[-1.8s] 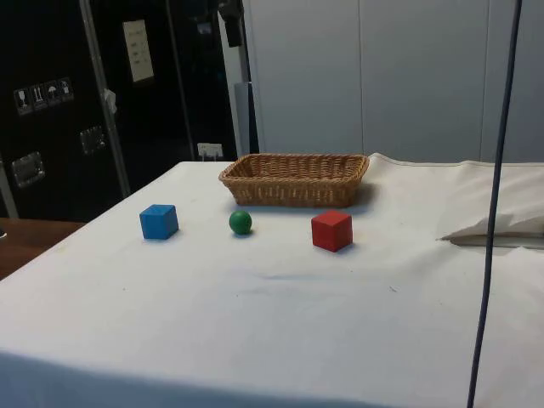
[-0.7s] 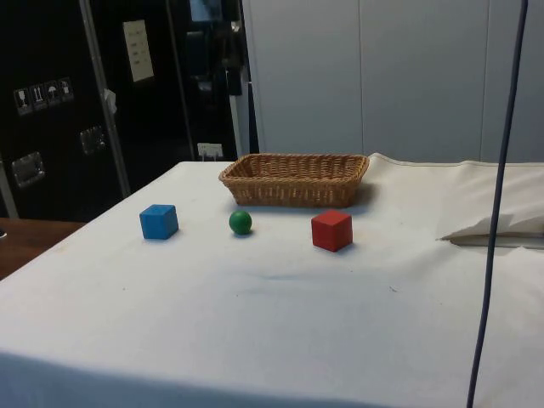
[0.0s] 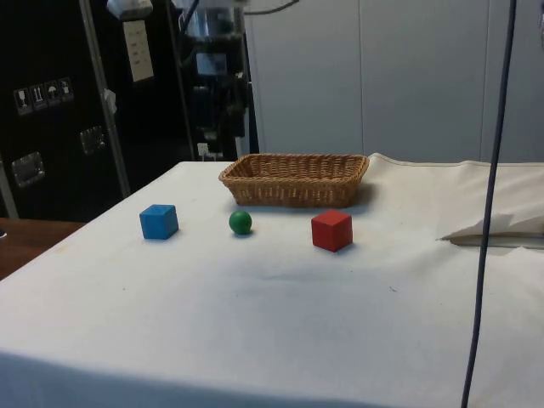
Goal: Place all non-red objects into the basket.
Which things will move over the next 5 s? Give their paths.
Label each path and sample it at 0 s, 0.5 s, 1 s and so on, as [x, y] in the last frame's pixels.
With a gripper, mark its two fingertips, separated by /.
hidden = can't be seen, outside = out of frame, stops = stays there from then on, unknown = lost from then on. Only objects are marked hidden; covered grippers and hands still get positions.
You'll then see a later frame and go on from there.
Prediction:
green ball: [241, 223] [241, 223] [241, 223] [241, 223] [241, 223] [241, 223] [241, 222] [242, 222] [241, 218] [238, 199] [238, 178]
black robot gripper: [213, 153]/[239, 135] [215, 174]/[238, 154] [217, 203]/[239, 180] [222, 212]/[244, 190] [225, 221]/[247, 198] [228, 229]/[250, 206] [231, 232]/[250, 212] [235, 232]/[248, 216] [236, 228]/[245, 217] [232, 210]/[242, 199] [232, 188]/[243, 178]

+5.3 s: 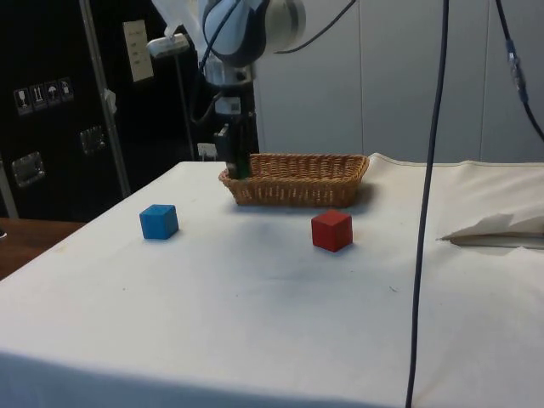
green ball: [240, 168] [246, 152] [256, 147] [272, 156] [288, 165] [302, 171] [307, 171] stops
black robot gripper: [235, 178]/[245, 167] [241, 161]/[251, 151] [252, 156]/[260, 147] [256, 162]/[266, 149] [260, 169]/[271, 152] [261, 172]/[273, 153] [249, 165]/[262, 147] [234, 164]/[249, 146] [216, 170]/[233, 151] [197, 176]/[217, 156] [168, 187]/[190, 168]

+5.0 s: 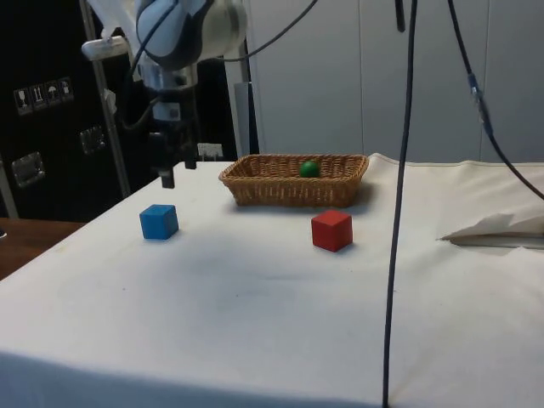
blue cube: [159, 222] [159, 222] [159, 222] [157, 222] [156, 222] [156, 222] [156, 222] [156, 222] [156, 221] [156, 219] [153, 207]
black robot gripper: [168, 187]/[190, 168] [150, 202]/[174, 183] [141, 216]/[167, 198] [135, 222]/[162, 205] [129, 214]/[156, 198] [128, 210]/[152, 194] [135, 215]/[154, 199] [138, 220]/[154, 203] [142, 225]/[155, 208] [148, 229]/[159, 213] [145, 217]/[157, 200]

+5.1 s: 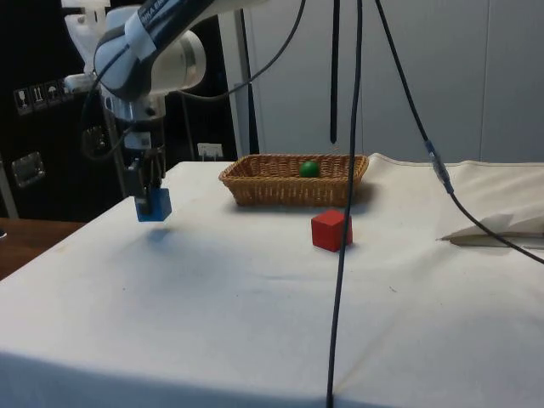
blue cube: [153, 205] [161, 186] [169, 168] [179, 151] [199, 142] [221, 134] [245, 142] [269, 149] [275, 161] [277, 169] [278, 178]
black robot gripper: [144, 214]/[156, 198] [153, 196]/[165, 180] [162, 177]/[174, 162] [172, 160]/[184, 145] [192, 150]/[204, 136] [214, 141]/[225, 128] [239, 149]/[249, 136] [264, 157]/[272, 143] [270, 169]/[278, 155] stops

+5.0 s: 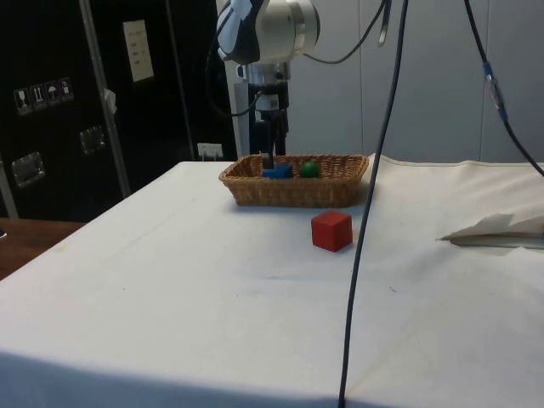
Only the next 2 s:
black robot gripper: [269, 168]/[280, 155] [265, 163]/[279, 150] [262, 157]/[278, 145] [254, 168]/[270, 154] [245, 180]/[261, 165]

